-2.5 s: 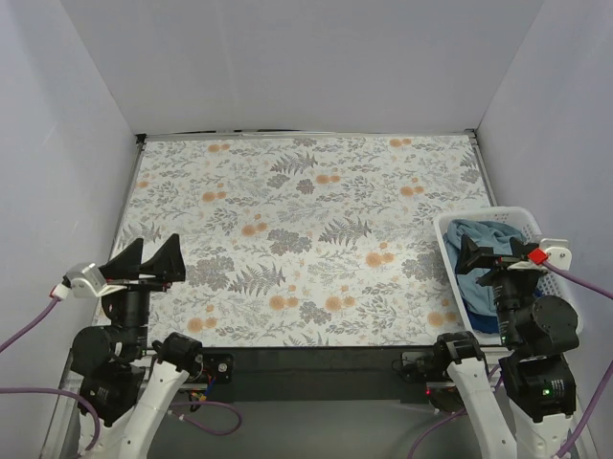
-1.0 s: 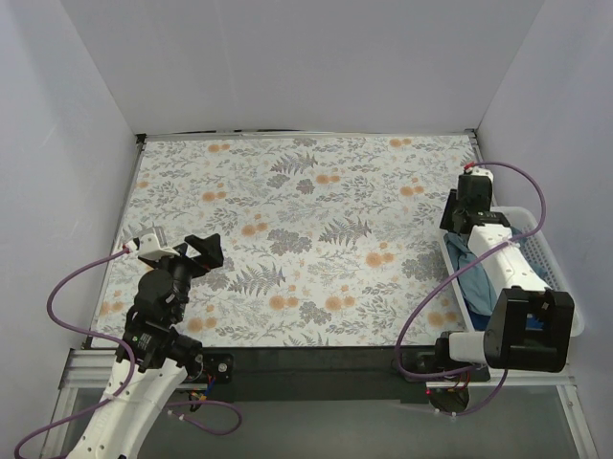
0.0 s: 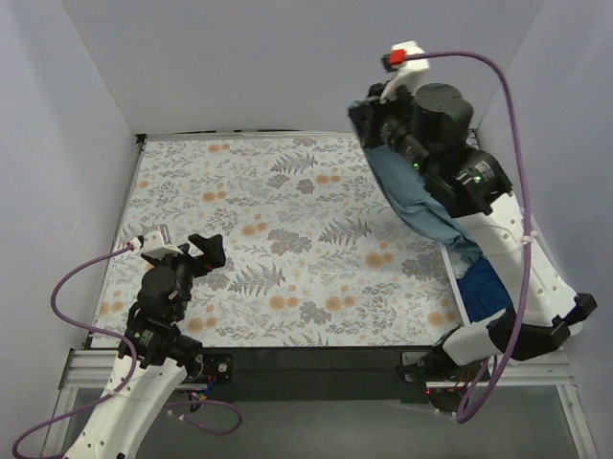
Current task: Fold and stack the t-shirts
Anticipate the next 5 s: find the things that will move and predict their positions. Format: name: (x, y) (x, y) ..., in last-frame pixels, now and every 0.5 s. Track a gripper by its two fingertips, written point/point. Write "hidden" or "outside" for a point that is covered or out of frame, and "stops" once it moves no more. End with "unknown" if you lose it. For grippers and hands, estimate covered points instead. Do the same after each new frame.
grey-blue t-shirt: (417, 186) (390, 223) (375, 244) (374, 243) (368, 241) (347, 235) (311, 229) (338, 240) (345, 243) stops
white plastic laundry basket: (505, 273) (505, 273) (505, 273) (501, 270) (491, 262) stops
dark blue t-shirt: (500, 297) (500, 297) (500, 297) (496, 294) (485, 284) stops
robot's left gripper: (188, 243)/(221, 233) (188, 243)/(221, 234) (189, 243)/(222, 234) (190, 243)/(222, 234) (190, 243)/(223, 234) (190, 243)/(223, 234) (192, 244)/(224, 234) (232, 263)/(260, 252) (255, 289)/(282, 278) (271, 282)/(275, 281) (263, 270)/(265, 268)
robot's right gripper: (350, 111)/(351, 111) (334, 213)/(360, 201) (445, 224)/(471, 240) (424, 222)/(439, 231) (426, 208)/(428, 209) (399, 183)/(401, 183) (340, 189)/(342, 188) (360, 231)/(379, 225) (335, 266)/(351, 258) (328, 269)/(343, 261) (282, 260)/(299, 255)

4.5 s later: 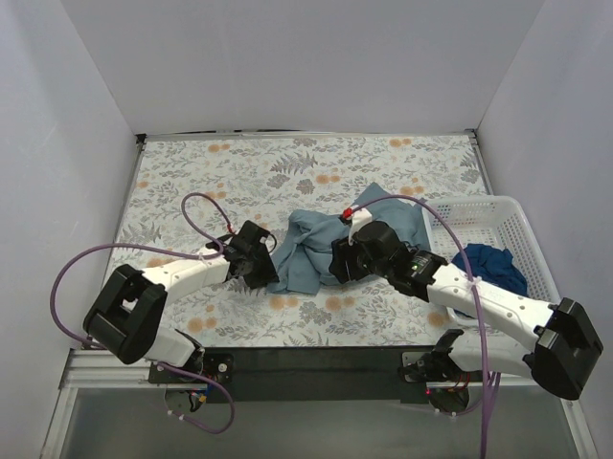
grey-blue t-shirt: (345, 243) (345, 243) (338, 241) (317, 233) (289, 236) stops
robot's left gripper: (270, 283)/(277, 280) (263, 268)/(266, 267) (258, 273)/(260, 272) (214, 242)/(217, 241) (198, 251)/(200, 249) (171, 228)/(184, 214) (228, 230)/(240, 217) (240, 233)/(249, 222) (244, 240)/(249, 234) (239, 243)/(243, 238) (239, 234)/(246, 224)
robot's right gripper: (329, 269)/(345, 261) (285, 261)/(302, 255) (292, 256)/(292, 256) (304, 117)/(326, 109) (360, 234)/(379, 225) (358, 249)/(377, 244) (347, 258)/(366, 251) (348, 263)/(366, 256) stops

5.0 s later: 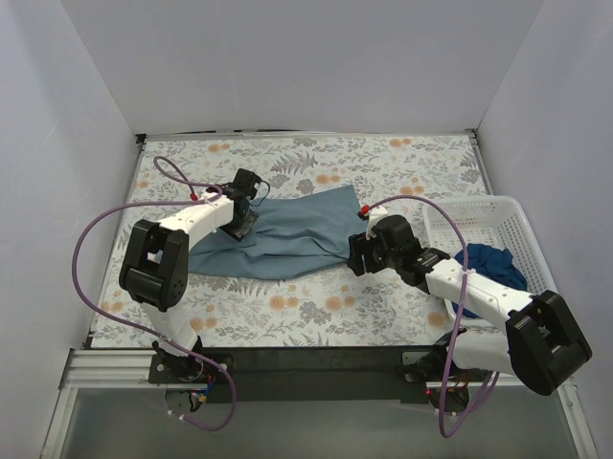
grey-blue t-shirt: (289, 236) (289, 236) (289, 236) (289, 236) (290, 237) (290, 237) (290, 237) (290, 237) (290, 237) (290, 234) (295, 184)
robot's left gripper: (241, 236)/(248, 227) (243, 237)/(248, 231) (245, 235)/(248, 231) (246, 235)/(247, 233) (200, 232)/(201, 229) (183, 266)/(185, 264) (182, 264)/(183, 262) (183, 261)/(185, 259) (186, 260)/(187, 258) (188, 256)/(190, 254) (183, 155)/(184, 153)
robot's right gripper: (347, 263)/(365, 255) (347, 264)/(364, 256) (347, 264)/(364, 257) (346, 265)/(364, 257) (334, 247)/(349, 240) (332, 235)/(350, 227) (350, 200)/(366, 196) (344, 193)/(355, 188) (341, 189)/(351, 185) (347, 188)/(347, 188) (355, 146)/(355, 146)

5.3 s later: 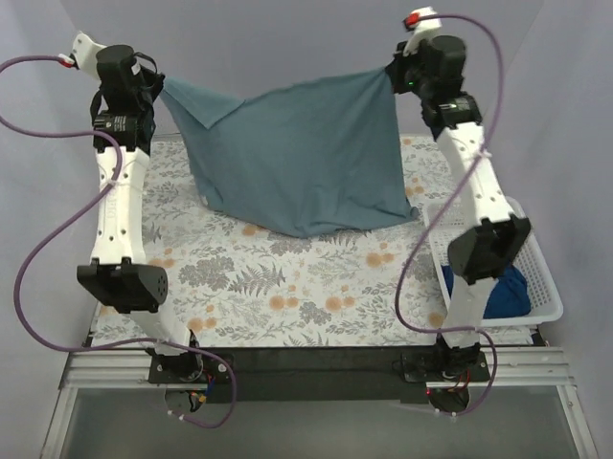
grey-blue t-shirt: (297, 156) (236, 210) (230, 235) (263, 240) (296, 244) (305, 247) (305, 250) (305, 253) stops
robot's left gripper: (147, 72)/(149, 70) (4, 101)/(6, 99) outside (195, 123)/(197, 122) (209, 157)/(211, 156) (199, 160)/(200, 159) (195, 172)/(196, 170) (195, 185)/(196, 183) (200, 194)/(201, 192) (205, 202)/(206, 200) (207, 204)/(208, 202)
robot's right gripper: (385, 69)/(385, 69) (464, 118)/(464, 118) (459, 125)/(459, 125) (406, 158)/(406, 158) (405, 174)/(405, 174) (412, 169)/(412, 169) (414, 174)/(414, 174) (415, 179)/(415, 179) (414, 185)/(414, 185) (409, 187)/(420, 186) (398, 175)/(407, 175)

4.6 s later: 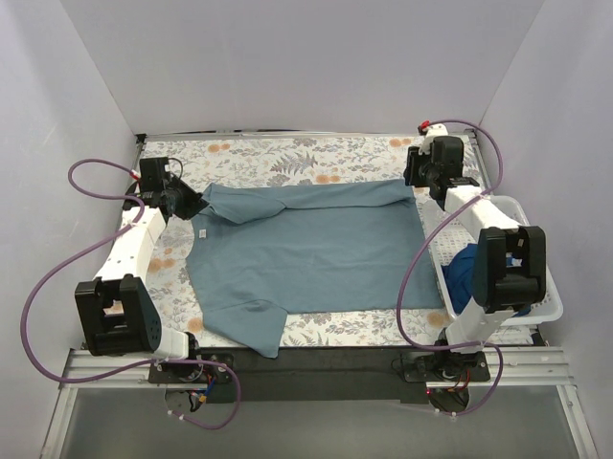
grey-blue t-shirt: (305, 254) (305, 255) (305, 255) (305, 256) (305, 256) (305, 256) (305, 256) (291, 254) (284, 253) stops
robot's left gripper: (206, 204)/(208, 202) (207, 206)/(209, 204) (216, 236)/(217, 234) (219, 248)/(220, 246) (227, 244)/(228, 242) (215, 257)/(224, 239) (206, 217)/(214, 208) (197, 221)/(201, 217) (176, 225)/(189, 212) (190, 232)/(209, 219) (178, 235)/(195, 222)
robot's right gripper: (405, 174)/(415, 173) (391, 182)/(400, 183) (382, 190)/(391, 191) (377, 194)/(386, 195) (375, 195)/(384, 195) (375, 195)/(383, 195) (374, 196)/(382, 195) (368, 203)/(376, 203) (372, 186)/(382, 189) (373, 181)/(383, 189) (372, 186)/(380, 195)

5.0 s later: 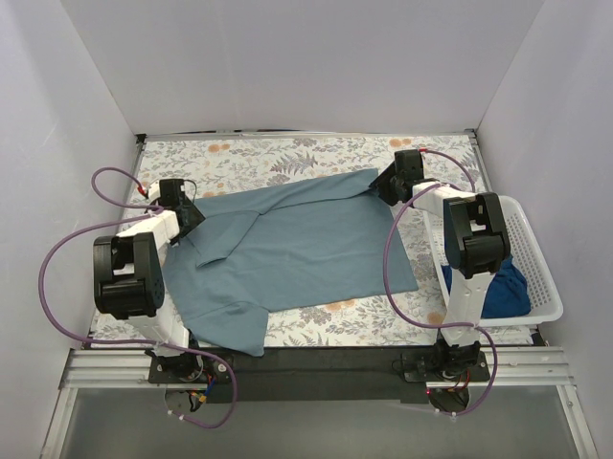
robot's left gripper: (179, 236)/(196, 222) (181, 238)/(197, 225) (179, 238)/(195, 225) (175, 240)/(190, 226) (174, 240)/(189, 227) (174, 240)/(188, 227) (174, 240)/(188, 227) (173, 240)/(188, 227) (176, 239)/(191, 225) (206, 223)/(231, 214) (224, 246)/(240, 247)
robot's right gripper: (372, 186)/(380, 195) (371, 181)/(378, 190) (375, 189)/(375, 189) (378, 184)/(378, 184) (377, 186)/(377, 186) (380, 190)/(382, 190) (384, 192)/(393, 194) (373, 185)/(380, 187) (384, 188)/(391, 190) (366, 183)/(379, 185) (343, 249)/(355, 248)

